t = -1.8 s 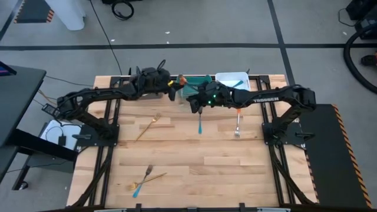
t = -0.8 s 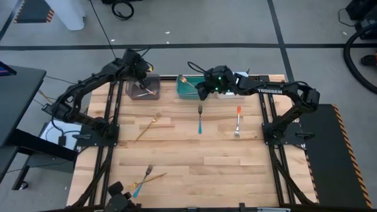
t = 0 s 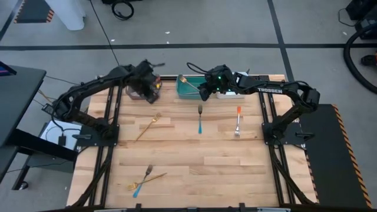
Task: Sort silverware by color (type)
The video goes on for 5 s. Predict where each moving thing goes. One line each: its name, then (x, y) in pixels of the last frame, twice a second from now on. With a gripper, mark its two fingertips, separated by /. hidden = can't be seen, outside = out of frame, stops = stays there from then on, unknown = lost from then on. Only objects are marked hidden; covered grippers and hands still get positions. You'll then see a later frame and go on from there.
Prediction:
gold fork: (148, 127) (148, 127) (148, 127) (162, 106) (176, 84) (187, 72) (193, 72) (196, 69) (193, 74) (186, 84) (184, 84)
robot's left gripper: (152, 95)/(154, 97) (151, 120)/(153, 122) (148, 122)/(151, 124) (149, 123)/(150, 124) (173, 100)/(174, 100) (186, 75)/(186, 75) (192, 75)/(192, 75) (190, 66)/(192, 68) (187, 71)/(189, 74) (183, 74)/(185, 77) (173, 74)/(175, 77)
robot's right gripper: (198, 88)/(200, 86) (198, 88)/(200, 86) (198, 89)/(200, 86) (198, 89)/(201, 87) (196, 95)/(197, 93) (186, 85)/(187, 82) (186, 82)/(187, 80) (192, 73)/(192, 73) (193, 80)/(193, 79) (192, 85)/(193, 81) (196, 88)/(199, 86)

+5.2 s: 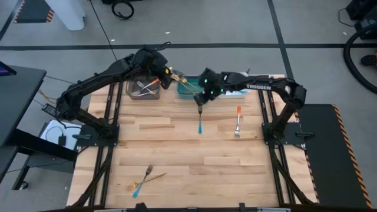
blue-handled fork: (200, 119) (200, 119) (200, 119) (202, 119) hidden (232, 87) stops
robot's left gripper: (170, 72)/(172, 74) (168, 70)/(171, 73) (168, 71)/(170, 74) (167, 72)/(169, 75) (167, 72)/(169, 75) (169, 74)/(171, 77) (162, 84)/(164, 86) (154, 121)/(157, 124) (148, 160)/(149, 164) (148, 176)/(149, 180) (151, 178)/(151, 182)
robot's right gripper: (198, 101)/(202, 99) (200, 116)/(204, 115) (199, 118)/(203, 118) (201, 118)/(201, 118) (216, 75)/(216, 75) (230, 76)/(231, 75) (234, 78)/(235, 76) (236, 67)/(237, 65) (237, 68)/(238, 67) (235, 80)/(237, 79) (234, 83)/(235, 82)

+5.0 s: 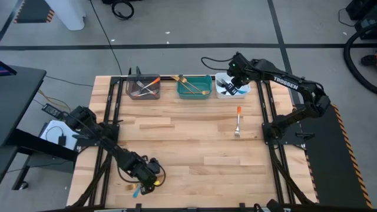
gold fork: (145, 181) (145, 181) (159, 154) (176, 120) (188, 78) (191, 77) (192, 87) (194, 90) stops
robot's left gripper: (151, 178)/(151, 182) (149, 177)/(150, 178) (155, 172)/(155, 172) (160, 125)/(160, 126) (192, 73)/(192, 74) (194, 76)/(194, 76) (193, 83)/(194, 85) (186, 79)/(187, 82) (175, 81)/(176, 85) stops
robot's right gripper: (234, 83)/(235, 82) (233, 83)/(235, 81) (233, 81)/(234, 79) (229, 76)/(230, 74) (230, 74)/(232, 73) (231, 73)/(233, 72) (231, 73)/(233, 72) (233, 92)/(235, 92) (239, 123)/(242, 122) stops

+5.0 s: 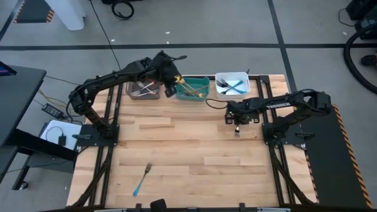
orange-handled fork: (238, 122) (232, 115) (209, 80) (203, 70) (200, 71) (198, 73) (173, 69) (150, 82) (148, 87) stops
robot's left gripper: (176, 81)/(177, 84) (178, 78)/(180, 82) (191, 69)/(193, 71) (197, 64)/(198, 65) (197, 64)/(199, 66) (201, 67)/(201, 67) (178, 66)/(178, 66) (152, 73)/(152, 73) (146, 76)/(148, 79) (143, 107)/(146, 109) (141, 146)/(144, 147)
robot's right gripper: (238, 123)/(240, 123) (232, 119)/(232, 119) (210, 77)/(210, 77) (202, 76)/(202, 76) (200, 77)/(200, 77) (200, 79)/(200, 79) (199, 80)/(201, 78) (200, 80)/(202, 78) (201, 82)/(202, 80) (204, 84)/(206, 82) (206, 86)/(208, 84)

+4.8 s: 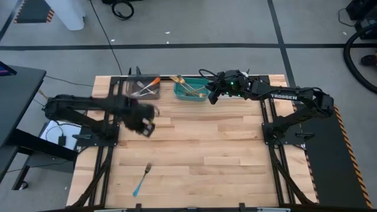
blue-handled fork: (142, 180) (142, 180) (142, 180) (139, 180) (137, 180) (137, 180) (150, 156) (166, 126) (177, 104) (181, 94) (183, 88)
robot's left gripper: (139, 130)/(143, 132) (139, 162)/(142, 164) (141, 174)/(143, 176) (145, 177)/(148, 179) (139, 174)/(142, 176) (136, 176)/(139, 177) (139, 174)/(139, 175) (155, 140)/(155, 140) (182, 96)/(182, 96) (186, 90)/(186, 90) (186, 89)/(186, 89)
robot's right gripper: (206, 87)/(207, 84) (206, 86)/(208, 84) (208, 93)/(210, 91) (208, 94)/(210, 92) (208, 94)/(210, 92) (209, 94)/(210, 92) (209, 95)/(211, 93) (201, 107)/(202, 105) (195, 94)/(196, 91) (190, 84)/(191, 82) (181, 83)/(182, 81)

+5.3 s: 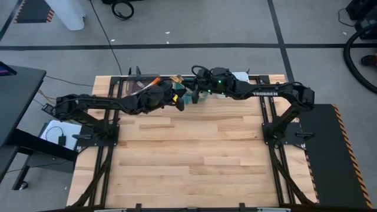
blue-handled fork: (184, 87) (224, 81) (226, 84) (229, 87) stops
robot's left gripper: (186, 89)/(186, 89) (184, 83)/(186, 85) (179, 77)/(181, 78) (164, 72)/(166, 74) (138, 77)/(140, 79) (135, 92)/(137, 94) (142, 102)/(144, 104) (144, 105)/(145, 107) (144, 105)/(145, 106) (144, 104)/(145, 106) (142, 102)/(143, 104)
robot's right gripper: (183, 81)/(183, 81) (214, 72)/(214, 72) (227, 78)/(228, 77) (223, 78)/(225, 75) (223, 61)/(225, 60) (224, 82)/(224, 80) (224, 97)/(224, 95) (225, 106)/(225, 104) (225, 108)/(225, 106) (227, 106)/(227, 104) (245, 101)/(244, 98)

